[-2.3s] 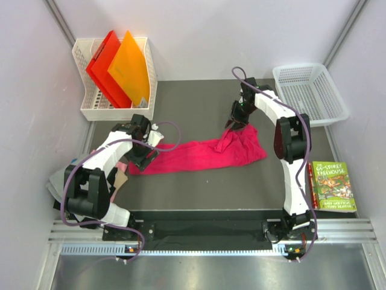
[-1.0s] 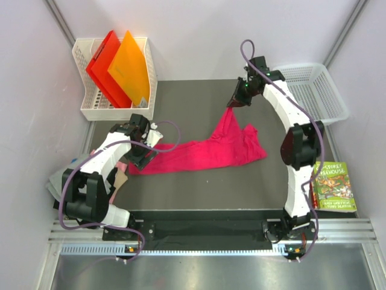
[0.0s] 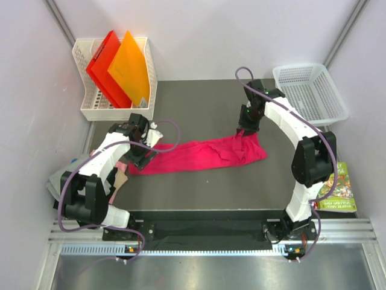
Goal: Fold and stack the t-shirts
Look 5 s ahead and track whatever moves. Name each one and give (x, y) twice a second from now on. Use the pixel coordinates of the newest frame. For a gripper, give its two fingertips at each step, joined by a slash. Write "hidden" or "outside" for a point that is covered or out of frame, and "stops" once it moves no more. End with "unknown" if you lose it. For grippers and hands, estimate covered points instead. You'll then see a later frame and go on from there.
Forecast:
red t-shirt: (200, 155) (199, 155) (199, 155) (199, 155) (200, 152) (198, 144) (198, 145) (200, 148) stops
robot's left gripper: (130, 159)/(141, 170) (135, 157)/(146, 166) (140, 151)/(150, 160) (137, 159)/(147, 168) (145, 171)/(154, 181) (153, 174)/(162, 183) (171, 193)/(179, 200) (168, 160)/(176, 164) (143, 162)/(153, 165) (140, 171)/(151, 174) (128, 157)/(139, 158)
robot's right gripper: (238, 135)/(242, 137) (238, 158)/(242, 159) (241, 150)/(244, 151) (251, 155)/(253, 156) (249, 140)/(251, 141) (243, 118)/(245, 119) (240, 109)/(243, 111) (242, 96)/(247, 99) (207, 125)/(218, 123) (183, 178)/(190, 172) (163, 192)/(170, 183)

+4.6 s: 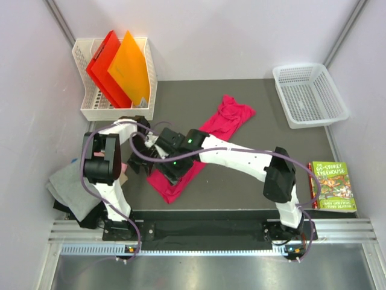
red t-shirt: (200, 148) (200, 148) (200, 148) (200, 148) (200, 148) (200, 148) (200, 148) (201, 146) (206, 142) (213, 138) (215, 137)
robot's left gripper: (139, 173)/(149, 176) (122, 146)/(133, 146) (119, 146)/(130, 146) (116, 145)/(128, 145) (113, 145)/(125, 144) (114, 144)/(126, 143) (113, 143)/(125, 142) (112, 143)/(124, 143) (112, 144)/(124, 144) (111, 143)/(123, 143) (105, 143)/(118, 142)
robot's right gripper: (172, 183)/(180, 174) (165, 194)/(171, 185) (165, 192)/(167, 189) (166, 189)/(166, 189) (153, 195)/(156, 191) (159, 190)/(168, 178) (201, 145)/(211, 142) (202, 142)/(209, 143) (216, 132)/(225, 134) (219, 131)/(234, 130) (184, 175)/(198, 158)

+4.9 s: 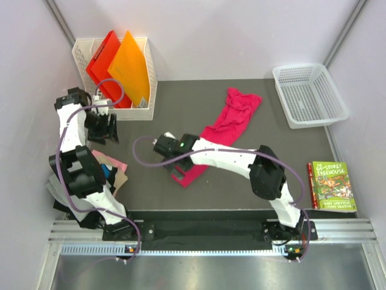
red t-shirt: (215, 137) (215, 137) (215, 137) (215, 136) (216, 135) (202, 151) (198, 157) (205, 150) (208, 146) stops
robot's right gripper: (185, 171)/(199, 155) (175, 177)/(187, 162) (171, 183)/(183, 169) (175, 174)/(187, 163) (182, 168)/(184, 166) (166, 192)/(166, 191) (168, 185)/(168, 185) (189, 162)/(190, 162) (200, 155)/(202, 154) (202, 140)/(211, 137) (200, 131)/(208, 128)

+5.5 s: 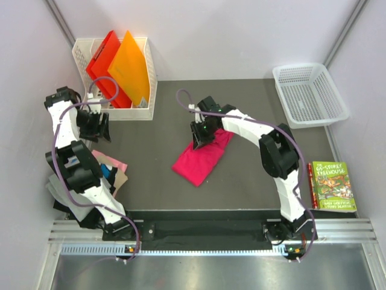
robot's left gripper: (99, 141)/(111, 141) (92, 141)/(106, 142) (90, 149)/(105, 149) (94, 163)/(108, 165) (92, 160)/(106, 164) (96, 153)/(110, 152) (99, 152)/(112, 151) (96, 153)/(110, 152) (96, 152)/(110, 151) stops
robot's right gripper: (194, 149)/(198, 148) (189, 150)/(193, 150) (204, 145)/(210, 144) (212, 161)/(217, 160) (214, 148)/(222, 147) (194, 170)/(202, 160) (183, 180)/(189, 170) (182, 183)/(187, 174) (185, 177)/(190, 169) (186, 176)/(188, 174) (186, 175)/(186, 174)

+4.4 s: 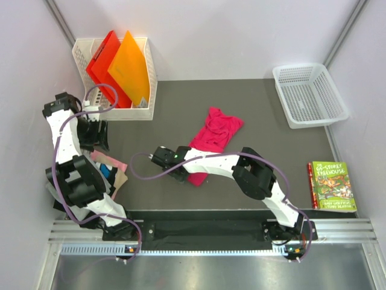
red t-shirt: (208, 146) (208, 147) (198, 163) (189, 176) (188, 172) (190, 167) (193, 166) stops
robot's left gripper: (94, 151)/(109, 150) (94, 150)/(108, 150) (94, 149)/(108, 149) (91, 141)/(105, 142) (91, 138)/(105, 138) (94, 138)/(107, 138) (98, 141)/(111, 141) (98, 141)/(111, 142) (97, 142)/(110, 143) stops
robot's right gripper: (185, 177)/(189, 172) (186, 175)/(187, 175) (177, 192)/(177, 192) (165, 191)/(166, 190) (187, 157)/(187, 157) (199, 150)/(199, 150) (205, 145)/(216, 141) (192, 132)/(200, 135) (184, 158)/(189, 164) (187, 158)/(194, 160) (183, 182)/(189, 184)

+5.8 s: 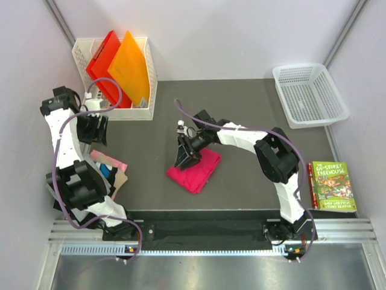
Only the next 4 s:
robot's left gripper: (92, 143)/(106, 145) (91, 143)/(105, 145) (101, 141)/(115, 143) (129, 126)/(145, 132) (166, 135)/(180, 140) (182, 141)/(193, 145) (185, 157)/(196, 157) (185, 161)/(196, 160) (186, 164)/(197, 167)
robot's right gripper: (175, 168)/(180, 170) (176, 176)/(181, 179) (188, 153)/(193, 155) (199, 164)/(202, 167) (202, 147)/(206, 150) (208, 159)/(212, 162) (204, 164)/(208, 166) (201, 167)/(204, 169) (201, 166)/(204, 168)

